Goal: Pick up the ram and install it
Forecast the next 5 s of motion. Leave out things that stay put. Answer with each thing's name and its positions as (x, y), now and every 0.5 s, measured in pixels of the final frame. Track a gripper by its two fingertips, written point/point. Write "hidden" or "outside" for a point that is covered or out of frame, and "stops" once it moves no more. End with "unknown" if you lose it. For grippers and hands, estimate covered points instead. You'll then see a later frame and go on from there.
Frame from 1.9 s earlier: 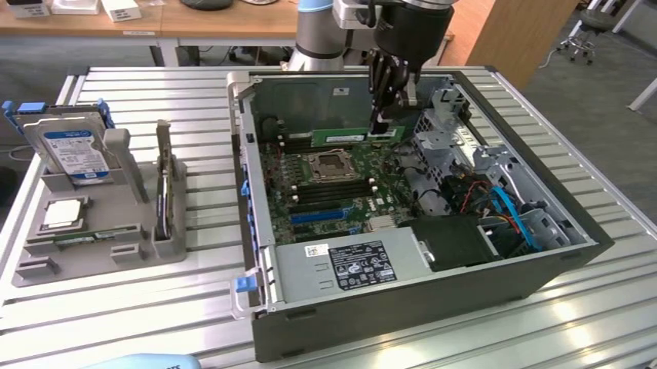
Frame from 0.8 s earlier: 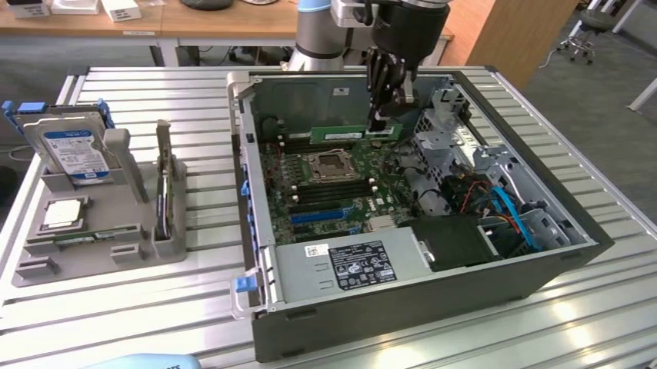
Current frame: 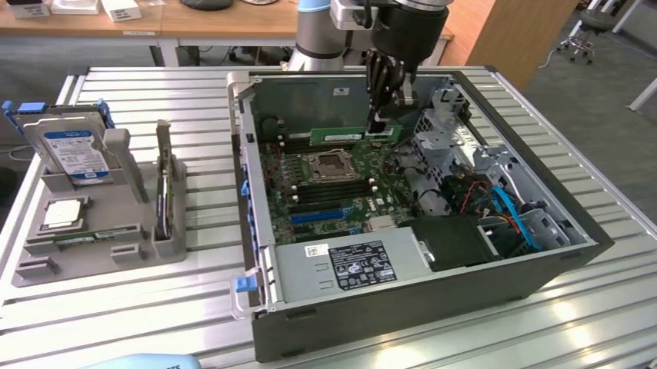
green RAM stick: (355, 135) (355, 137) (355, 139) (355, 140) (355, 142) (355, 145) (354, 147) (353, 150) stops
gripper: (373, 130)/(373, 130) (373, 130)/(373, 130) (373, 130)/(373, 131) (372, 133)/(373, 134) (372, 137)/(372, 137) (371, 140)/(371, 140) (371, 142)/(371, 143) (370, 144)/(370, 145) stops

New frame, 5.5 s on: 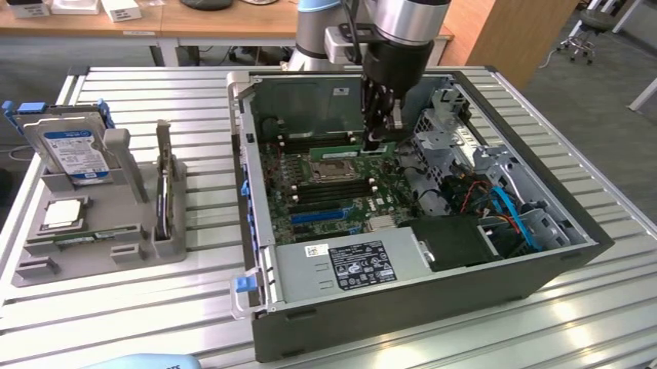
green RAM stick: (352, 154) (351, 151) (350, 150) (350, 153) (350, 157) (349, 160) (348, 162) (348, 164) (347, 167) stops
gripper: (368, 148)/(368, 148) (366, 145)/(366, 146) (366, 144)/(366, 145) (365, 148)/(365, 149) (364, 152)/(365, 152) (364, 155)/(364, 155) (363, 157)/(363, 158) (362, 159)/(362, 160) (361, 162)/(362, 163) stops

